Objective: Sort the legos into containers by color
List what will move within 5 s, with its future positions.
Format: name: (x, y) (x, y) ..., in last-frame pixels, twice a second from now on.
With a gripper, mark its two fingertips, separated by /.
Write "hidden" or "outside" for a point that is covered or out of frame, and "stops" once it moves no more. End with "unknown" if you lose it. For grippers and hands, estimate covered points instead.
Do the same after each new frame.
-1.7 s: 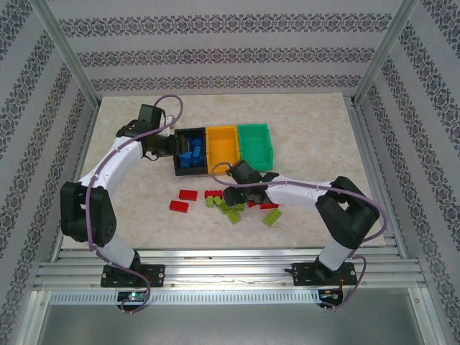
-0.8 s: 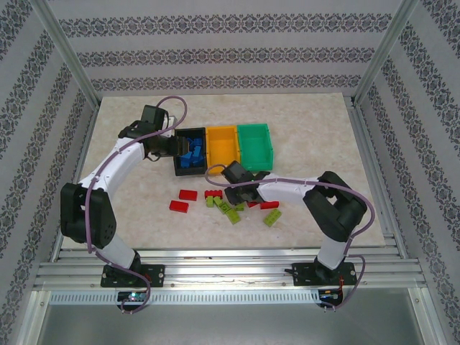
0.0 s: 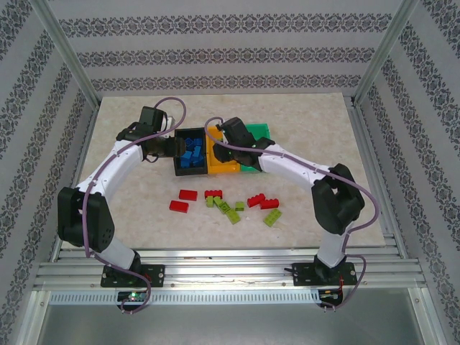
lime green brick: (233, 216) (233, 216) (233, 216) (233, 216) hidden hidden hidden hidden hidden (227, 142) (227, 142)
robot's right gripper: (218, 150)/(224, 148) (217, 144)/(227, 142) (221, 180)/(230, 176) (232, 204)/(242, 199) (241, 218)/(251, 213) (234, 224)/(244, 218) (227, 221)/(238, 215) (228, 216)/(232, 213) (218, 157)/(227, 155) (227, 186)/(238, 182) (235, 208)/(246, 204)

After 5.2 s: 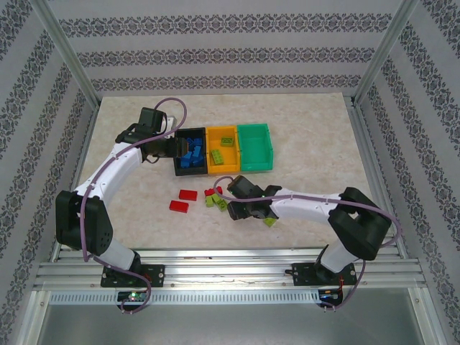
small lime green brick: (222, 205) (221, 205) (220, 205) hidden hidden hidden hidden hidden (226, 145) stops
robot's right gripper: (233, 210)/(245, 205) (230, 206)/(238, 202) (219, 163)/(228, 159) (221, 176)/(232, 171) (221, 206)/(231, 200) (217, 210)/(225, 205) (215, 193)/(222, 189) (213, 153)/(224, 149) (210, 201)/(221, 195) (208, 200)/(219, 195) (215, 192)/(226, 188)

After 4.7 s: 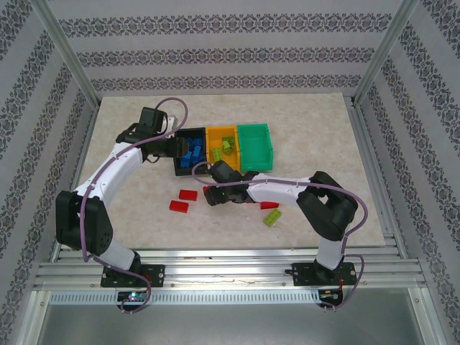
small lime green brick: hidden hidden hidden (212, 207) hidden hidden hidden hidden (224, 137) stops
robot's right gripper: (211, 196)/(223, 191) (217, 192)/(227, 189) (229, 197)/(240, 194) (213, 205)/(226, 201) (205, 211)/(218, 205) (206, 212)/(213, 208) (215, 174)/(223, 172) (216, 153)/(229, 150) (220, 191)/(232, 186) (223, 193)/(230, 191) (224, 163)/(230, 162)

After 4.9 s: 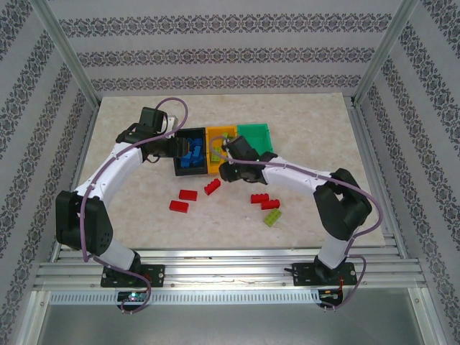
long lime green brick: (272, 217) (272, 217) (272, 217) hidden hidden hidden hidden hidden hidden (236, 207) (237, 209)
robot's right gripper: (224, 172)/(230, 170) (214, 145)/(227, 142) (240, 183)/(253, 180) (268, 208)/(282, 207) (269, 216)/(283, 216) (261, 213)/(276, 213) (254, 212)/(271, 212) (251, 215)/(268, 218) (248, 214)/(265, 217) (225, 196)/(243, 196) (229, 209)/(247, 204)

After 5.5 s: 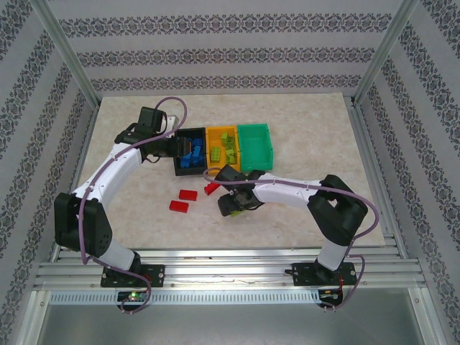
long lime green brick: (237, 209) (241, 208) (243, 208) hidden (216, 144) stops
red brick: hidden hidden hidden (256, 190) (256, 190) hidden hidden hidden hidden hidden (253, 146)
robot's right gripper: (226, 209)/(245, 203) (231, 213)/(248, 205) (232, 211)/(245, 205) (214, 144)/(233, 139) (234, 172)/(255, 166) (243, 191)/(263, 185) (244, 194)/(262, 189) (246, 189)/(252, 187) (248, 146)/(262, 145) (258, 184)/(275, 182) (261, 206)/(283, 203)

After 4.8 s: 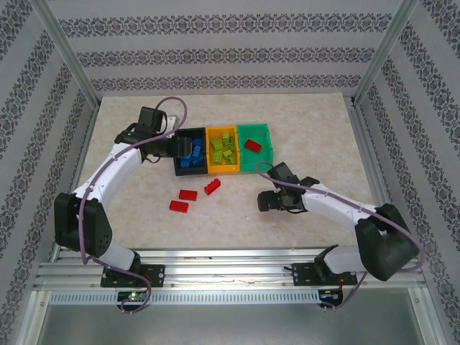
red brick: (212, 187) (212, 187) (212, 187) (212, 187) hidden hidden hidden hidden hidden (260, 147) (260, 147)
robot's right gripper: (263, 204)/(285, 202) (258, 199)/(278, 196) (254, 179)/(270, 176) (243, 149)/(262, 146) (213, 190)/(231, 181) (203, 191)/(219, 180) (208, 192)/(220, 183) (247, 149)/(264, 145) (230, 160)/(248, 154) (192, 198)/(207, 187) (186, 200)/(198, 190)

